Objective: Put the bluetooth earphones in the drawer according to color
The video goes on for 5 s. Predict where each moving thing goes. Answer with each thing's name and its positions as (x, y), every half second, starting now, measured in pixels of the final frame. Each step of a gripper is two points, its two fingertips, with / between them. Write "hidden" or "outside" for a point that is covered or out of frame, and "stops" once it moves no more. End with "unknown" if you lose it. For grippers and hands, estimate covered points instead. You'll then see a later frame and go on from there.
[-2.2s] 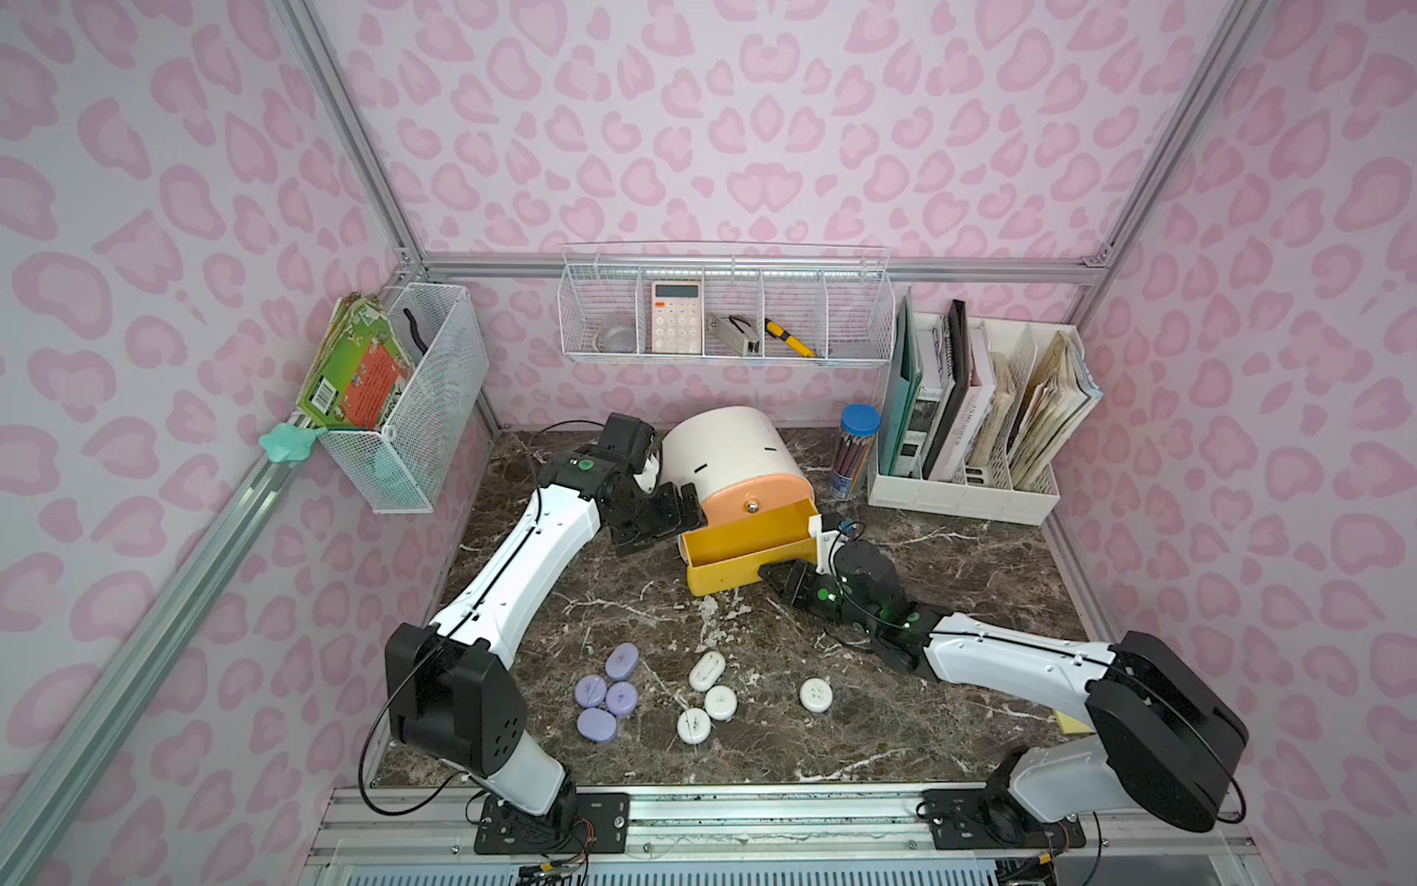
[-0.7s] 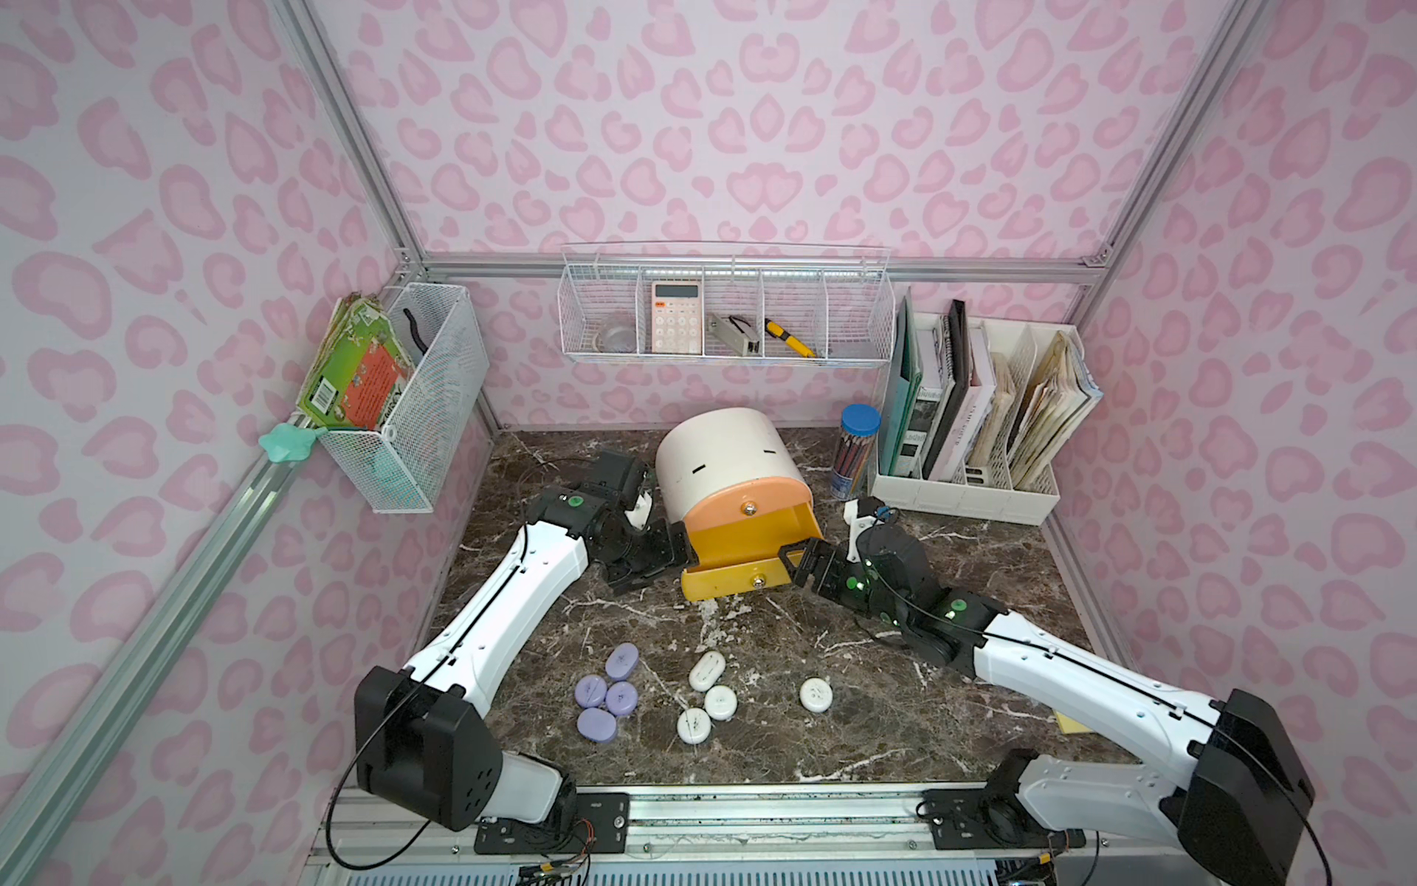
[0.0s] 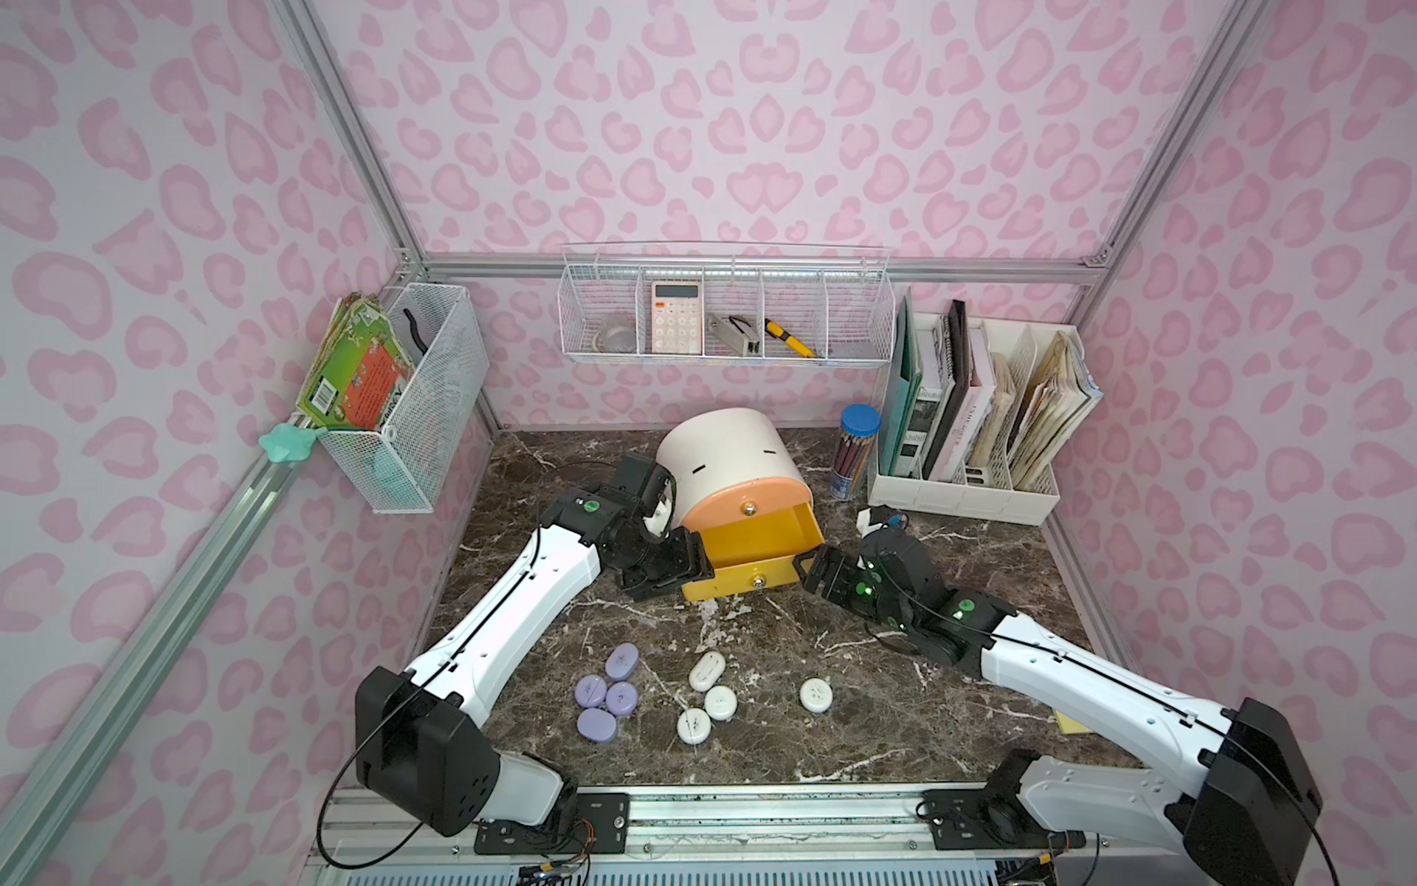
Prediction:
robot's left gripper: (674, 588)/(713, 573) (663, 552)/(706, 540) (664, 584)/(704, 575) (669, 554)/(712, 543) (659, 553)/(700, 543) (650, 554)/(691, 543) (651, 546)/(692, 535) (654, 538)/(694, 526) (645, 532)/(690, 517) (607, 599)/(665, 577) (602, 676)/(658, 645)
robot's right gripper: (795, 560)/(836, 580) (769, 550)/(819, 569) (757, 556)/(812, 570) (742, 554)/(798, 567) (719, 560)/(774, 568) (732, 563)/(774, 574) (756, 548)/(777, 560) (759, 560)/(777, 571) (754, 553)/(784, 571) (782, 591)/(838, 600) (809, 659)/(859, 662)

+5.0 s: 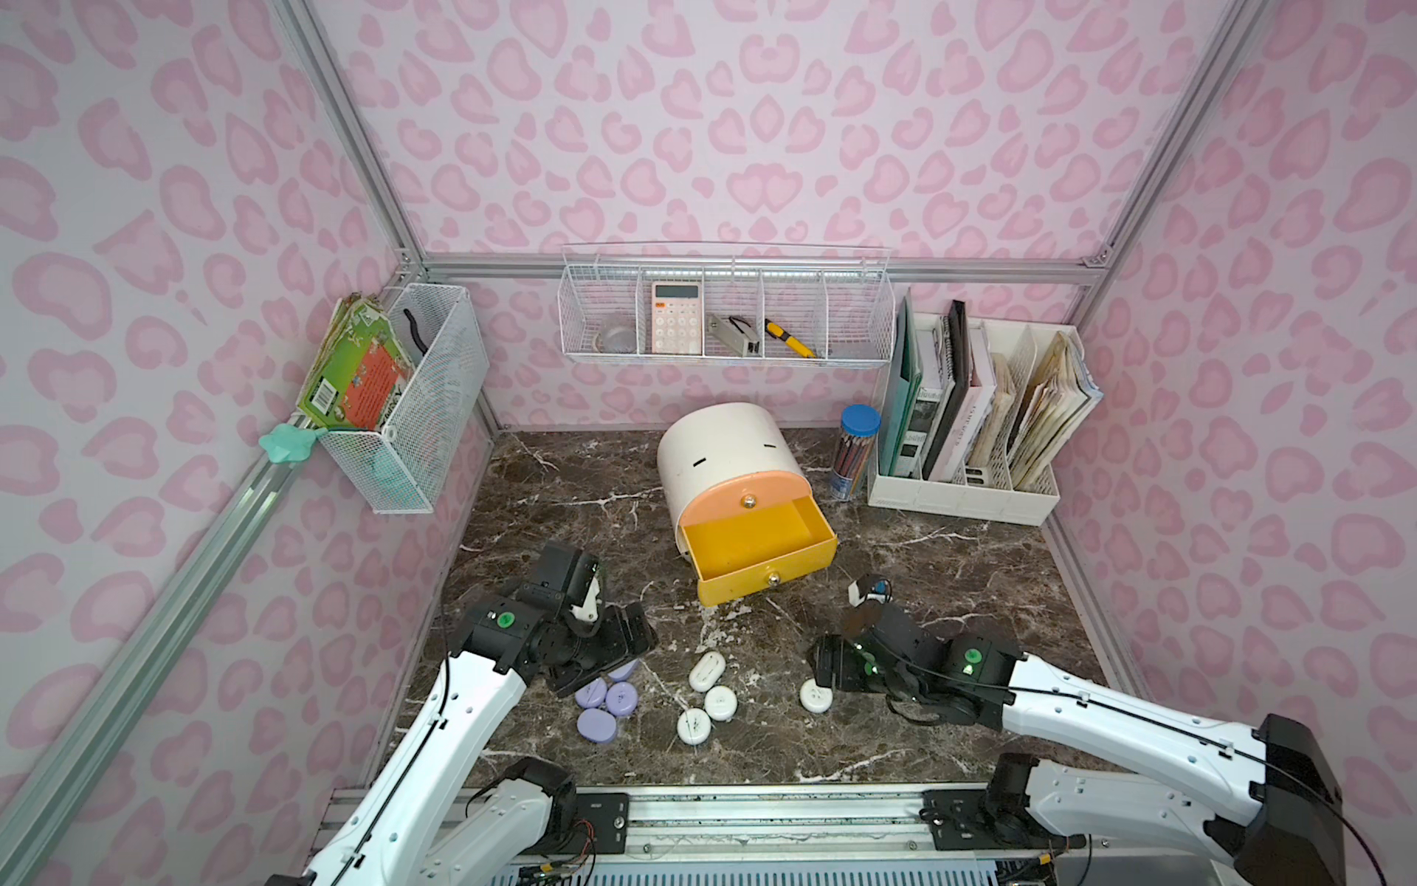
round white earphone case: (815, 693) (815, 693) hidden hidden hidden hidden hidden hidden hidden (782, 532) (782, 532)
robot's left gripper: (601, 671)/(657, 640) (612, 687)/(666, 653) (616, 687)/(672, 657) (615, 687)/(671, 657) (619, 685)/(674, 656) (623, 687)/(678, 659) (627, 686)/(682, 659) (628, 688)/(683, 661) (632, 696)/(688, 670) (641, 711)/(698, 695) (659, 736)/(717, 728)
robot's right gripper: (809, 654)/(859, 657) (798, 690)/(843, 688) (791, 700)/(830, 694) (798, 701)/(827, 696) (787, 649)/(815, 646) (788, 549)/(816, 549) (777, 498)/(803, 498) (765, 533)/(791, 530) (763, 520)/(799, 517) (775, 508)/(818, 505) (813, 541)/(856, 543)

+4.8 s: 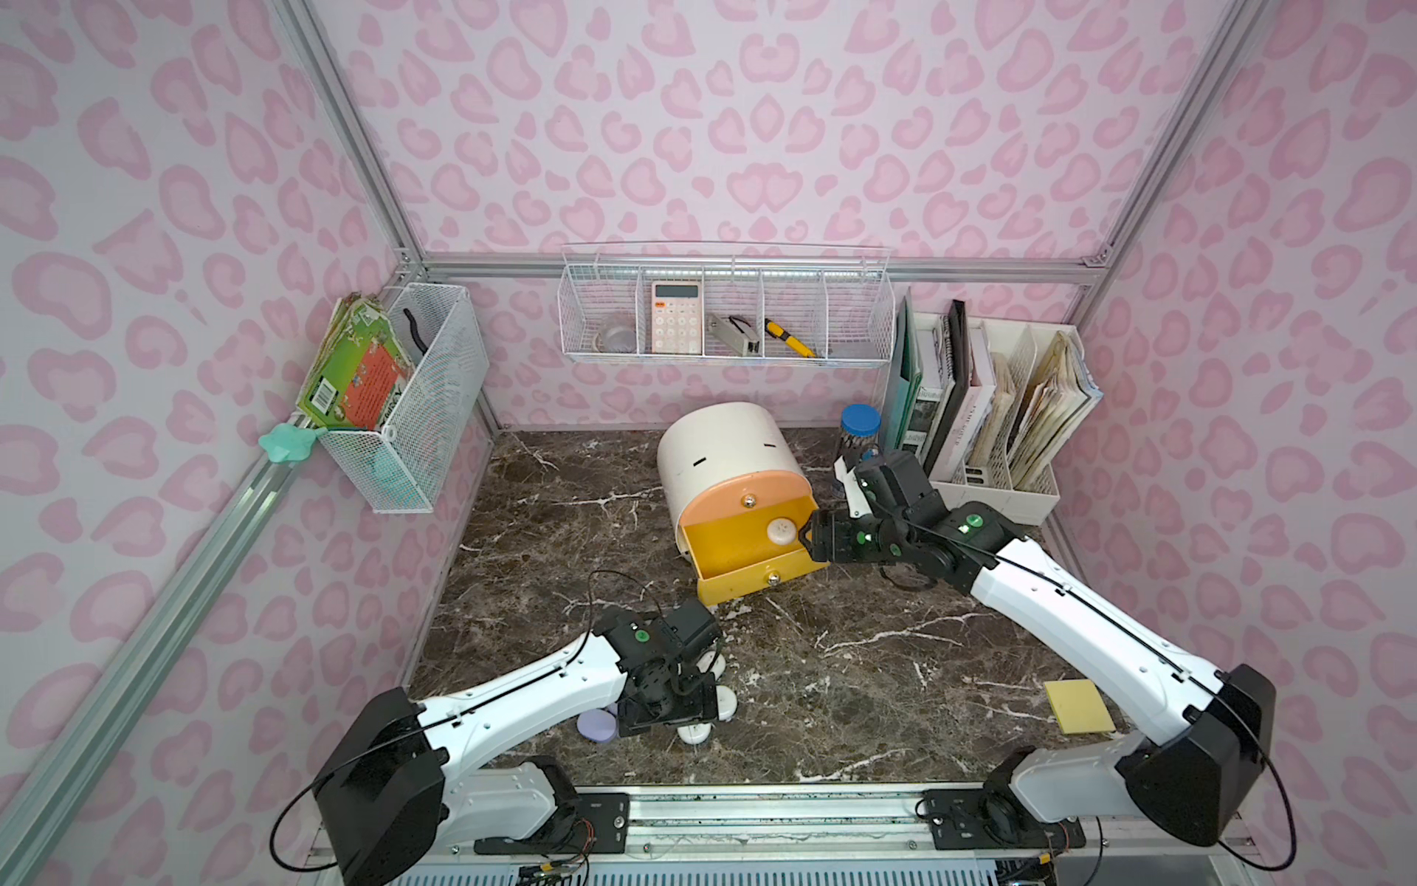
round white earphone case: (693, 724) (693, 724) hidden hidden hidden hidden (722, 560) stops
round white earphone case: (720, 702) (720, 702) (720, 702) (720, 702) (720, 702) (720, 702) (720, 702) (720, 702) (720, 702) hidden (662, 633)
oval white earphone case: (706, 669) hidden hidden (706, 669) (706, 669) (706, 669) (706, 669) (706, 669) (706, 669) hidden (667, 604)
robot's left gripper: (651, 727)/(709, 717) (667, 738)/(712, 734) (676, 716)/(707, 714) (680, 623)/(713, 622) (694, 548)/(726, 547) (690, 545)/(728, 545) (673, 549)/(720, 548) (623, 613)/(688, 603) (605, 644)/(666, 624) stops
robot's right gripper: (801, 534)/(845, 534) (818, 546)/(861, 549) (824, 550)/(866, 554) (830, 574)/(871, 579) (821, 602)/(860, 605) (804, 615)/(843, 616) (792, 629)/(832, 626) (749, 667)/(789, 651) (693, 718)/(731, 689) (708, 715)/(741, 694) (719, 702)/(739, 692)

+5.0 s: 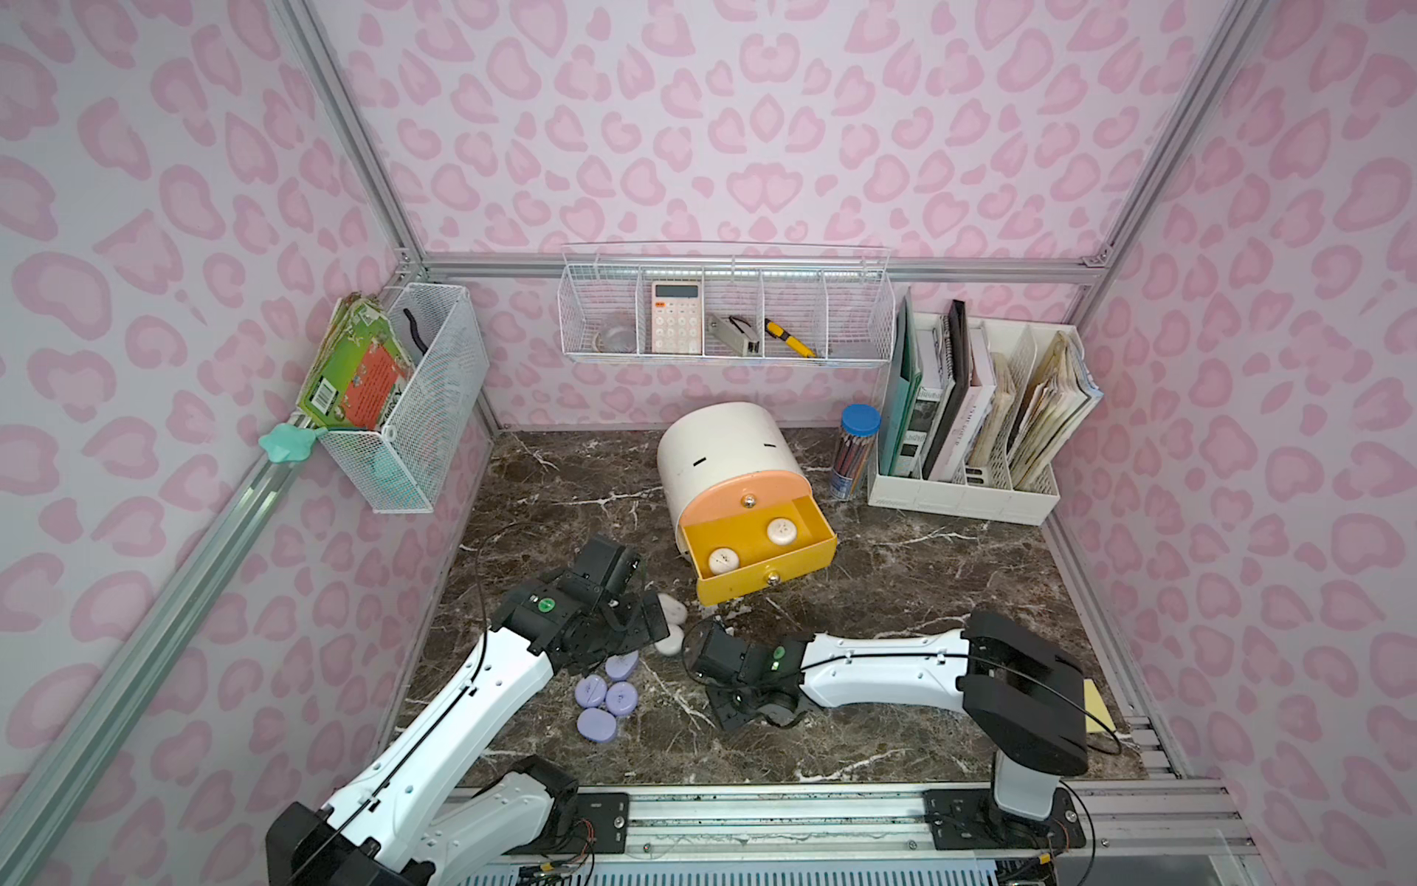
round white earphone case: (669, 638) (569, 557) hidden (549, 540) hidden hidden hidden hidden hidden hidden hidden
oval white earphone case: (671, 609) (616, 532) (604, 516) (604, 516) hidden hidden (587, 512) stops
robot's left gripper: (600, 647)/(660, 623) (591, 640)/(650, 613) (573, 562)/(620, 531) (580, 529)/(616, 506) (586, 541)/(616, 525) (587, 541)/(613, 528) (571, 531)/(607, 512) (583, 527)/(616, 509) (586, 526)/(619, 506) (574, 527)/(606, 508) (579, 520)/(599, 509)
robot's right gripper: (717, 704)/(737, 694) (726, 659)/(749, 651) (750, 640)/(786, 632) (786, 639)/(822, 635) (793, 637)/(828, 635) (796, 638)/(830, 636) (796, 640)/(830, 638) (797, 640)/(831, 639) (797, 641)/(831, 639) (803, 634)/(836, 633) (813, 635)/(845, 634)

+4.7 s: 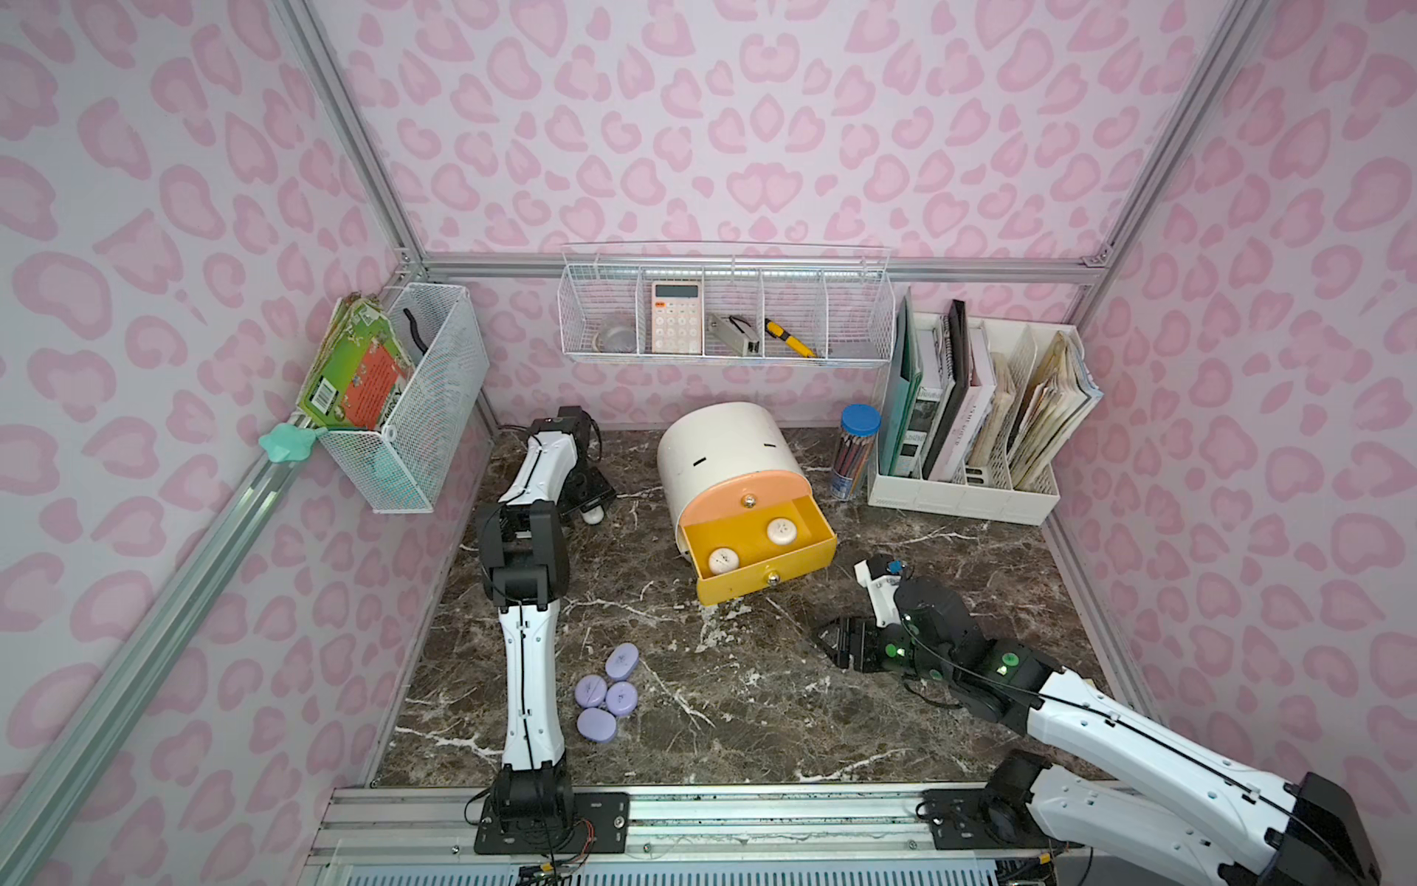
oval white earphone case: (591, 509) (596, 512) (604, 516) (642, 530) (693, 545) (722, 541) (744, 534) (762, 532) stops
robot's left gripper: (575, 526)/(605, 509) (582, 516)/(598, 508) (599, 522)/(619, 510) (631, 539)/(654, 528) (684, 543)/(710, 538) (717, 539)/(742, 536) (709, 532)/(754, 528) (625, 551)/(675, 538) (559, 554)/(603, 530) (543, 558)/(577, 531) (534, 561)/(566, 532)

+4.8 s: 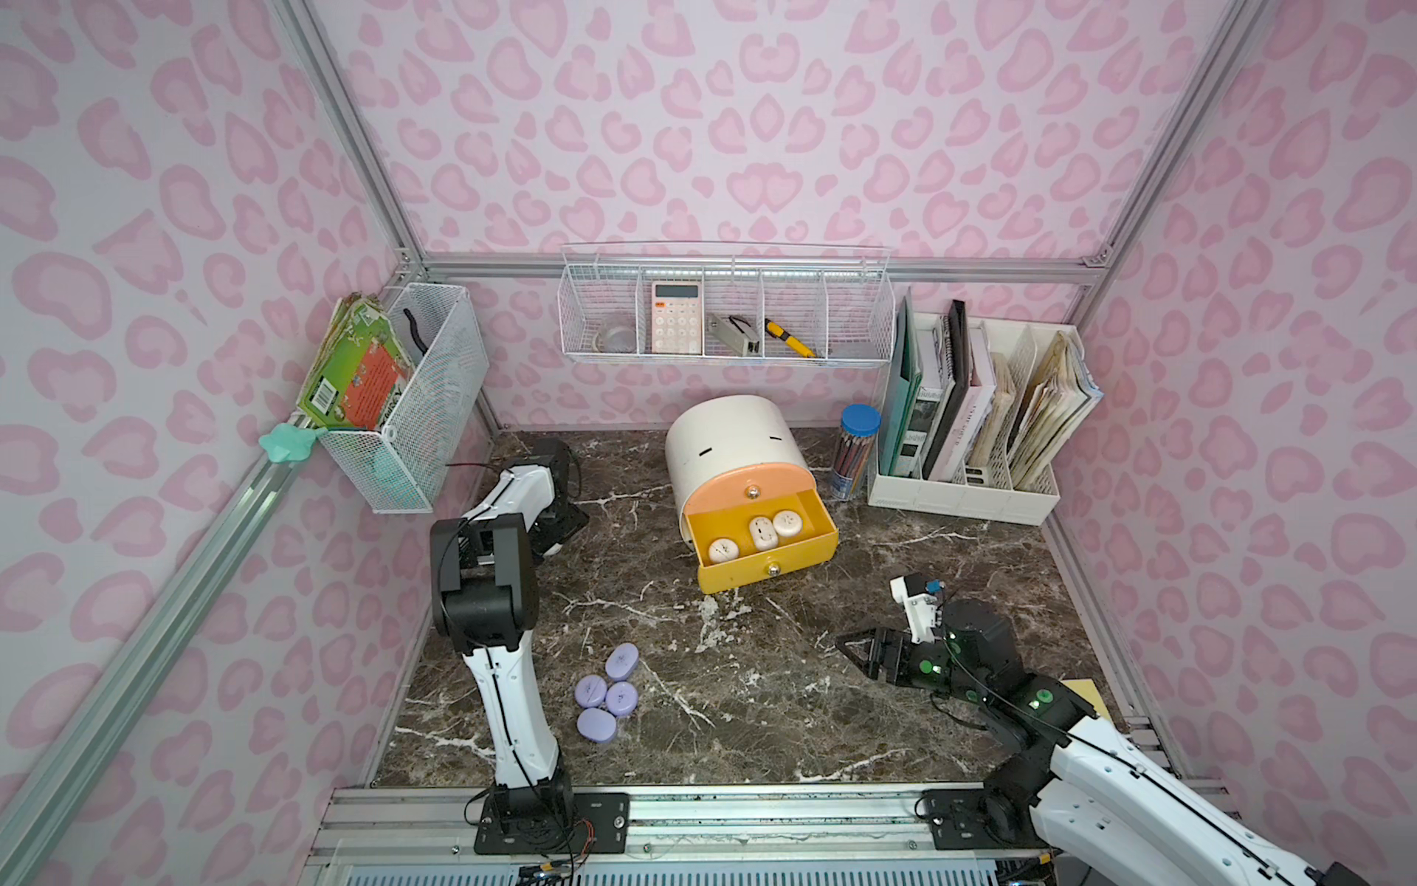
round white earphone case: (549, 540) (554, 541) (559, 542) (585, 536) (639, 526) hidden hidden hidden hidden (728, 529) (727, 523)
robot's left gripper: (535, 562)/(568, 534) (533, 558)/(561, 531) (543, 552)/(559, 536) (576, 549)/(596, 531) (619, 529)/(645, 513) (694, 519)/(724, 509) (740, 519)/(771, 517) (742, 513)/(788, 512) (693, 445)/(744, 440) (664, 443)/(708, 436) (676, 451)/(713, 442)
robot's right gripper: (837, 642)/(864, 647) (835, 641)/(861, 646) (834, 637)/(860, 641) (839, 633)/(863, 637) (841, 634)/(867, 639) (836, 625)/(863, 632) (832, 622)/(859, 629) (825, 615)/(852, 621) (796, 594)/(822, 599) (774, 577)/(794, 581) (773, 547)/(781, 550)

